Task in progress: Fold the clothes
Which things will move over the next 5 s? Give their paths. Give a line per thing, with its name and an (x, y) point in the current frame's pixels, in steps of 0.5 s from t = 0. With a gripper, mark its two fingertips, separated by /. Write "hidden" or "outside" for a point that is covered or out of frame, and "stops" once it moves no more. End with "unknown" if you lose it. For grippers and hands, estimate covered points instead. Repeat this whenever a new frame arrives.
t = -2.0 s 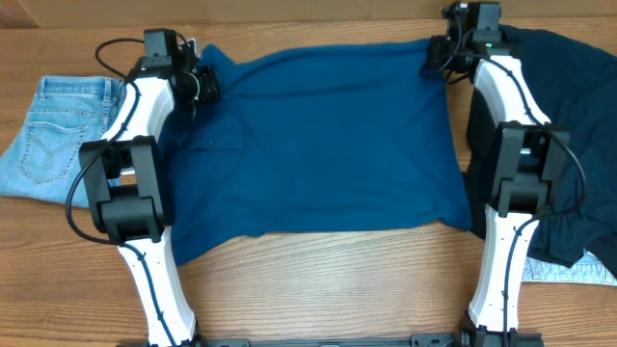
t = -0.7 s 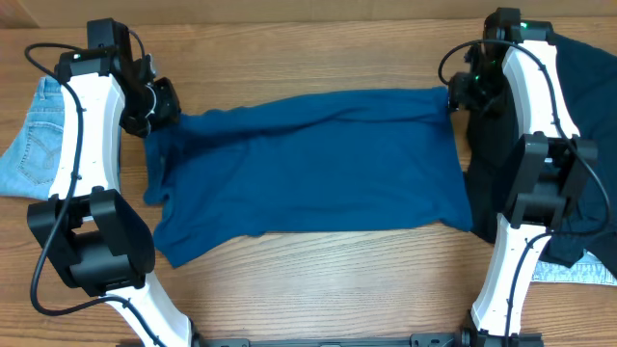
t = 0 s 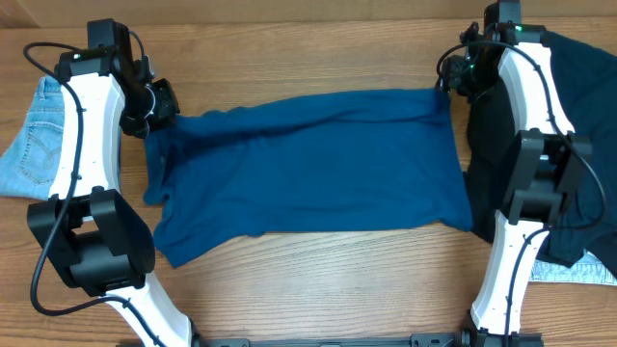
robot's left gripper: (172, 122)/(172, 122) (172, 122)/(172, 122) (172, 124)/(172, 124) (175, 150)/(175, 150) (175, 152)/(176, 152) (175, 151)/(176, 151) (175, 151)/(175, 151) (175, 156)/(176, 156) (168, 167)/(179, 163) (163, 168)/(183, 160) (172, 156)/(191, 149)
robot's right gripper: (437, 93)/(461, 96) (432, 93)/(442, 95) (447, 94)/(448, 94) (454, 125)/(474, 131) (450, 115)/(468, 119) (432, 126)/(447, 128) (435, 121)/(448, 123) (441, 142)/(441, 143) (453, 167)/(458, 168) (457, 167)/(468, 167) (450, 134)/(461, 135)

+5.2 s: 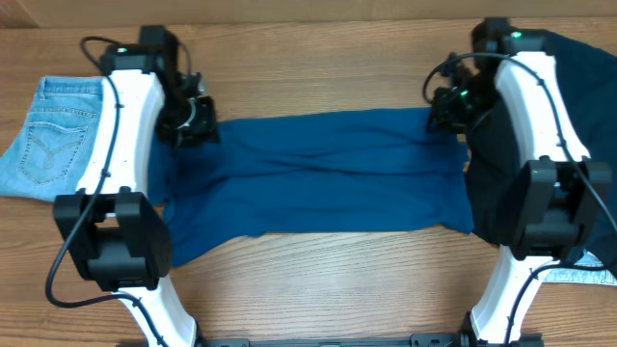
blue polo shirt: (307, 176) (309, 177) (313, 177) (314, 177) (315, 174) (316, 171) (316, 171) (302, 171) (282, 170) stops
robot's left gripper: (201, 144)/(217, 141) (219, 170)/(236, 168) (220, 181)/(237, 178) (220, 181)/(237, 179) (220, 183)/(236, 180) (219, 183)/(236, 180) (212, 158)/(230, 156) (194, 170)/(210, 166) (159, 163)/(175, 156) (155, 122)/(180, 115) (175, 176)/(198, 171)
robot's right gripper: (427, 137)/(440, 137) (425, 169)/(447, 170) (435, 131)/(460, 132) (431, 128)/(460, 128) (446, 105)/(449, 105) (443, 114)/(466, 120) (450, 105)/(479, 110) (448, 113)/(478, 119) (445, 118)/(474, 124) (462, 124)/(496, 131) (467, 162)/(503, 171)

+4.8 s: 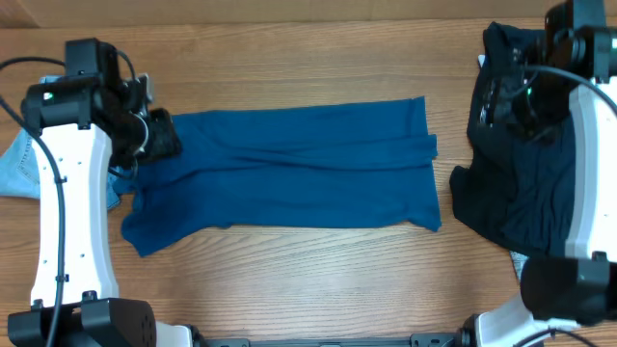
robot's left gripper: (158, 154)/(182, 147) (179, 223)/(204, 215) (180, 262)/(204, 246) (173, 264)/(196, 246) (154, 278)/(173, 256) (117, 276)/(138, 248) (136, 262)/(155, 242) (166, 253)/(166, 253) (138, 215)/(139, 215) (127, 211)/(127, 211) (126, 200)/(127, 199)
robot's right gripper: (474, 131)/(512, 139) (444, 194)/(478, 203) (415, 231)/(443, 241) (413, 226)/(436, 232) (427, 233)/(427, 233) (429, 234)/(429, 234) (429, 234)/(429, 234) (429, 241)/(429, 241) (443, 202)/(443, 203) (456, 202)/(456, 202) (436, 218)/(436, 218)

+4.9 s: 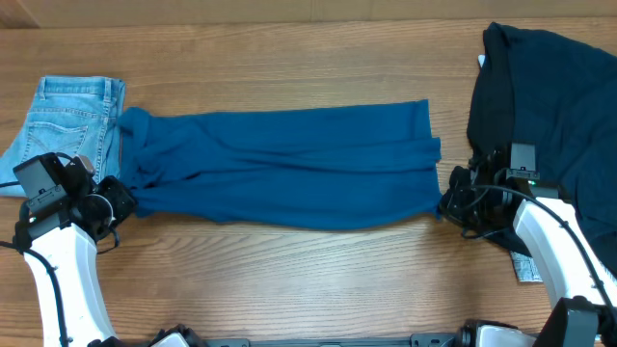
blue polo shirt: (279, 165) (280, 159) (272, 164) (269, 165) (269, 165) (270, 165) (271, 160) (273, 149) stops
robot's left gripper: (124, 201)/(125, 200) (115, 176)/(116, 175) (108, 173)/(115, 167) (119, 208)/(129, 199) (111, 255)/(131, 232) (146, 236)/(148, 235) (154, 195)/(155, 195) (120, 171)/(121, 171) (119, 156)/(120, 156) (146, 156)/(148, 155) (149, 163)/(150, 162)
robot's right gripper: (437, 217)/(437, 217) (427, 207)/(427, 207) (426, 181)/(426, 181) (433, 177)/(433, 177) (432, 182)/(432, 182) (432, 182)/(432, 182) (434, 172)/(434, 172) (443, 164)/(443, 164) (441, 168)/(441, 168) (433, 156)/(454, 161) (432, 166)/(433, 166)

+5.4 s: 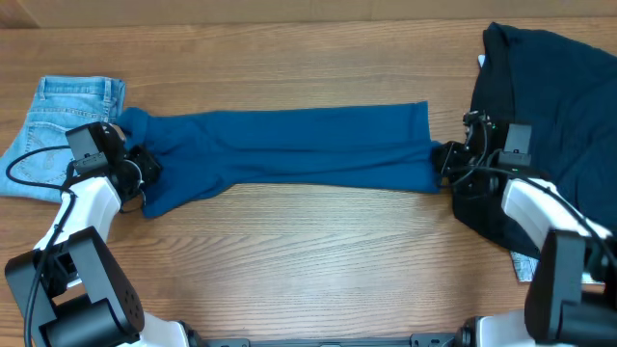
robot's left gripper: (150, 167)/(153, 165) (152, 179)/(173, 161) (114, 222)/(143, 201) (136, 216)/(160, 202) (166, 211)/(166, 211) (151, 132)/(151, 132) (140, 124)/(141, 123) (161, 139)/(163, 137) (153, 162)/(187, 141) (145, 147)/(169, 134) (172, 174)/(176, 171)
robot's right gripper: (429, 159)/(430, 159) (422, 167)/(422, 168) (422, 169)/(422, 169) (422, 169)/(422, 169) (421, 169)/(422, 169) (421, 170)/(422, 170) (421, 170)/(422, 170) (416, 167)/(424, 169) (400, 148)/(407, 147) (365, 167)/(366, 167) (351, 191)/(351, 191)

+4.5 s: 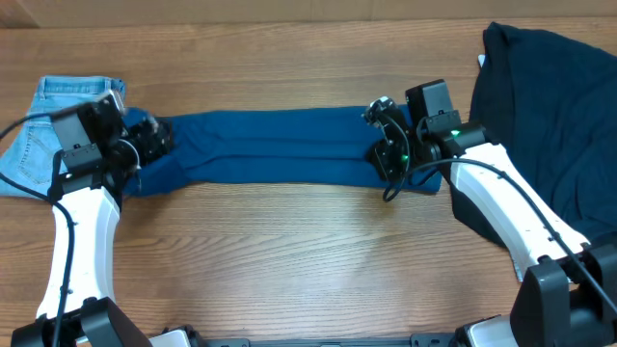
robot's left gripper: (141, 142)/(169, 127) (172, 174)/(176, 171) (172, 174)/(176, 172) (173, 176)/(177, 173) (173, 176)/(177, 173) (172, 176)/(177, 173) (169, 182)/(183, 173) stops
robot's right gripper: (366, 167)/(367, 166) (350, 192)/(350, 192) (350, 174)/(350, 174) (361, 158)/(361, 158) (408, 141)/(413, 140) (353, 137)/(359, 133) (287, 171)/(291, 167) (283, 170)/(286, 165) (300, 153)/(304, 149) (328, 142)/(336, 137) (315, 165)/(323, 160)

